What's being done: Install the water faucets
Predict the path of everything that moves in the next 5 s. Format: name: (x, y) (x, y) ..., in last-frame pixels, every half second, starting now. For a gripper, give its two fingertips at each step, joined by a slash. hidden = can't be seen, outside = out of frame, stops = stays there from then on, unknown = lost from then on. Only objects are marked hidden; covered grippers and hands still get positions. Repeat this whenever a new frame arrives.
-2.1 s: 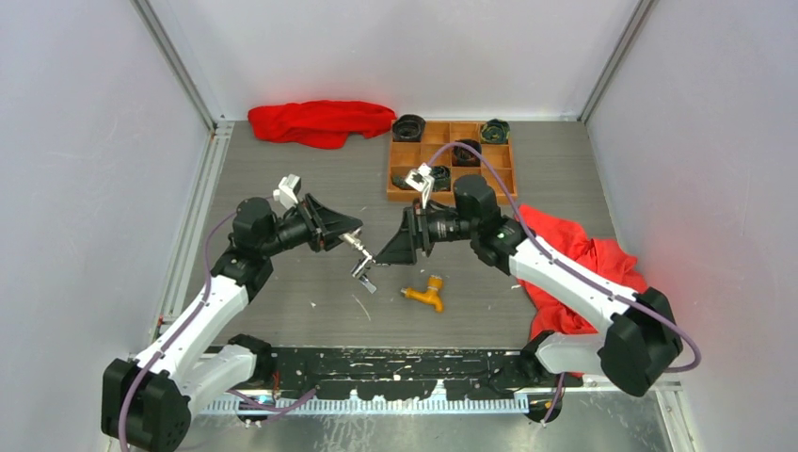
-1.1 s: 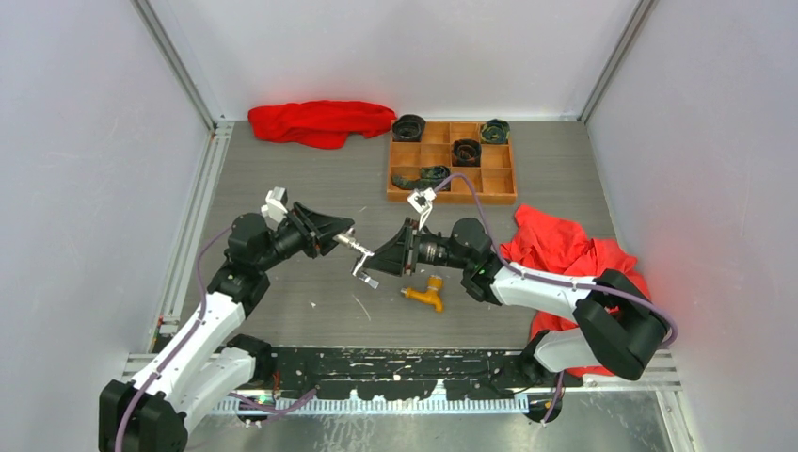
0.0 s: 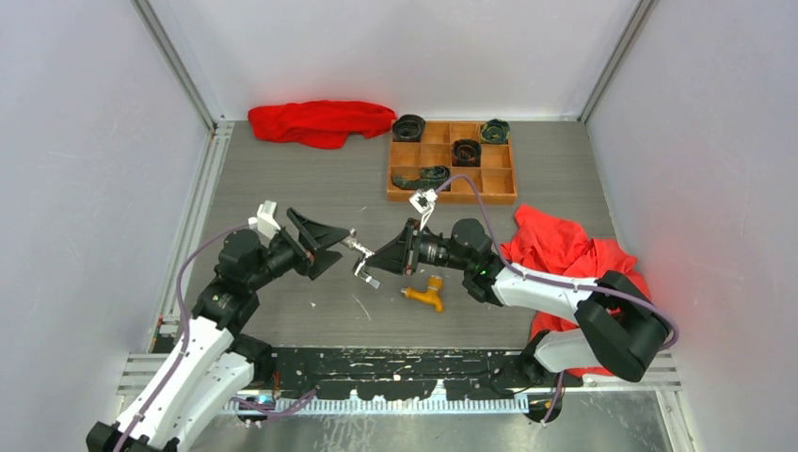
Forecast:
robot's left gripper: (341, 253)/(348, 231) (350, 242)/(352, 236) (347, 234)/(348, 229) (337, 237)/(338, 232) (338, 233)/(339, 227) (340, 235)/(342, 229) stops
robot's right gripper: (366, 260)/(368, 258) (365, 263)/(367, 260) (361, 254)/(360, 256) (376, 237)/(368, 262) (377, 246)/(398, 233) (396, 280)/(411, 242) (381, 270)/(386, 242) (366, 259)/(369, 240) (360, 255)/(363, 246) (366, 255)/(370, 245) (369, 258)/(381, 251)

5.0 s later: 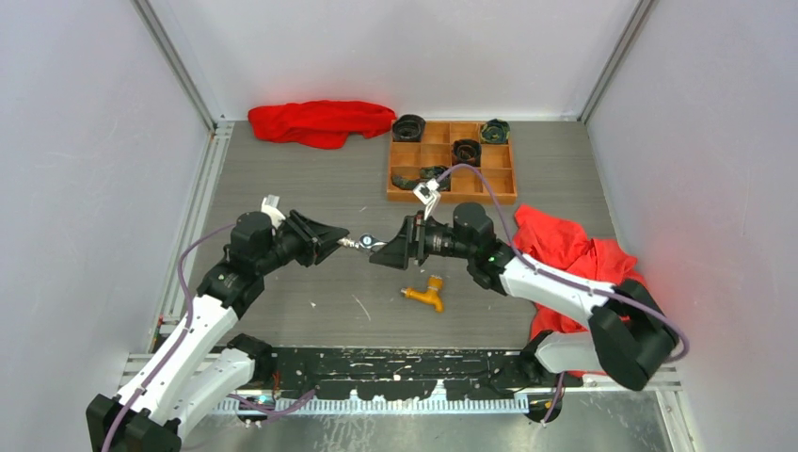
robot's right gripper: (370, 259)/(383, 250) (361, 265)/(377, 235) (362, 242)/(369, 235) (366, 241)/(371, 248) (370, 252)/(399, 232) (387, 252)/(416, 224) (372, 252)/(394, 225) (367, 249)/(377, 232) (363, 262)/(371, 245) (365, 257)/(369, 250) (367, 254)/(370, 248)

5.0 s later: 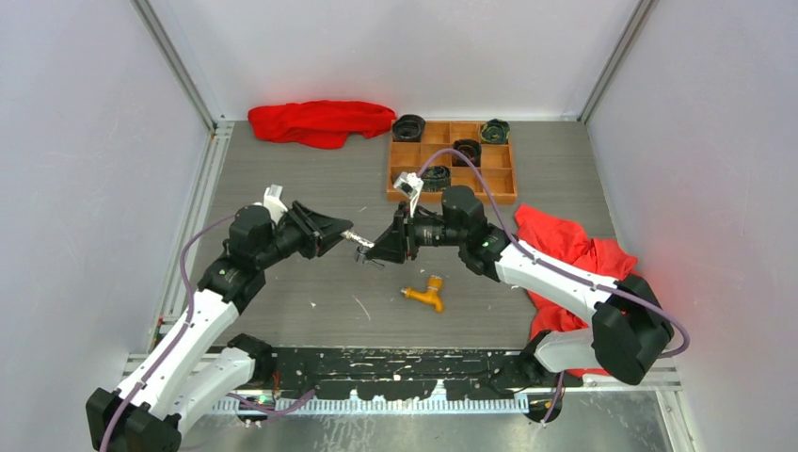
robot's right gripper: (366, 254)/(369, 249) (362, 253)/(362, 252) (363, 250)/(361, 253) (368, 254)/(376, 248) (394, 234)/(413, 216) (375, 262)/(394, 231) (371, 271)/(390, 233) (362, 275)/(371, 242) (367, 263)/(375, 237) (366, 263)/(375, 238) (361, 267)/(372, 241)

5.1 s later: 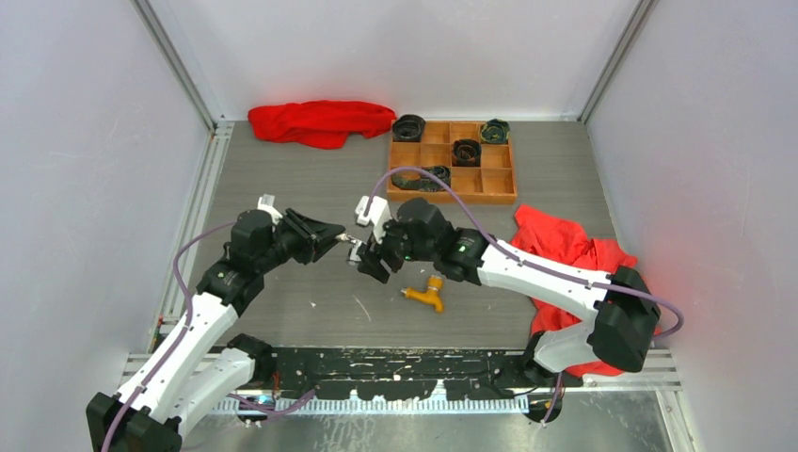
robot's right gripper: (360, 266)/(372, 242) (363, 249)/(369, 240) (369, 240)/(380, 227) (370, 242)/(387, 222) (359, 255)/(379, 224) (355, 271)/(373, 236) (355, 277)/(371, 240) (361, 256)/(385, 224) (364, 248)/(390, 218) (359, 230)/(389, 201) (370, 242)/(399, 218)

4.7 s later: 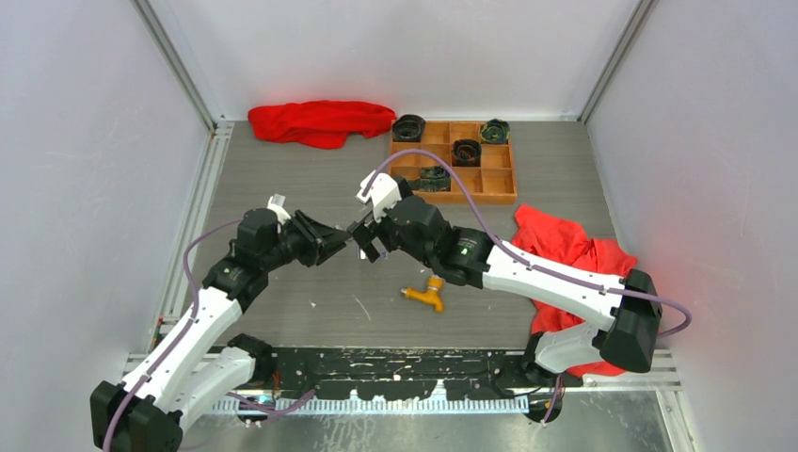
chrome faucet: (364, 245) (364, 244) (362, 240) (362, 239) (362, 239) (363, 238) (364, 236) (367, 231) (368, 226) stops
robot's right gripper: (359, 234)/(389, 204) (373, 236)/(400, 217) (365, 249)/(379, 237) (361, 252)/(373, 242) (354, 261)/(367, 254) (351, 265)/(357, 259) (355, 265)/(357, 258) (355, 253)/(359, 245) (369, 232)/(379, 230) (364, 236)/(380, 231) (381, 236)/(402, 213)

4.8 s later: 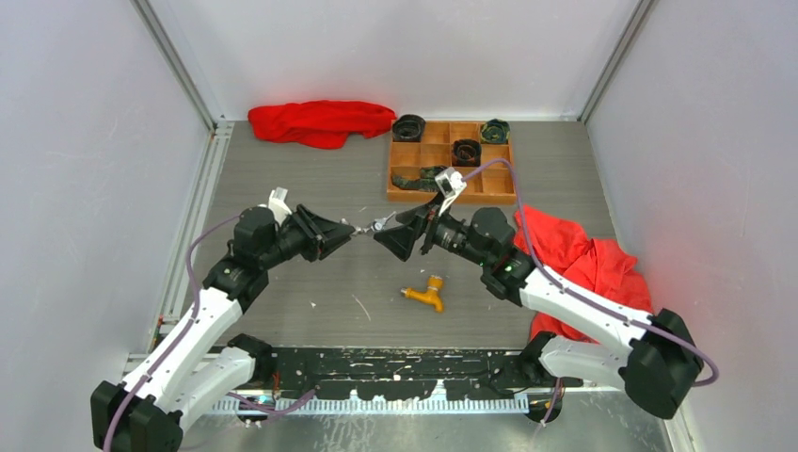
chrome faucet: (372, 226) (378, 223) (382, 224) (383, 232) (384, 234) (384, 230) (383, 237) (381, 240) (376, 243) (371, 251) (355, 242)
robot's left gripper: (350, 235)/(352, 229) (360, 229)/(362, 223) (361, 230)/(363, 224) (362, 236)/(365, 230) (364, 237)/(367, 232) (364, 239)/(367, 234) (365, 242)/(368, 238) (364, 243)/(367, 239) (364, 244)/(367, 242) (363, 240)/(363, 240) (335, 242)/(336, 241)
robot's right gripper: (375, 234)/(396, 217) (391, 266)/(407, 233) (391, 269)/(398, 230) (389, 272)/(394, 231) (383, 276)/(386, 234) (379, 280)/(382, 238) (379, 269)/(388, 226) (378, 247)/(381, 232) (377, 255)/(380, 242) (376, 261)/(380, 251) (350, 240)/(358, 236)

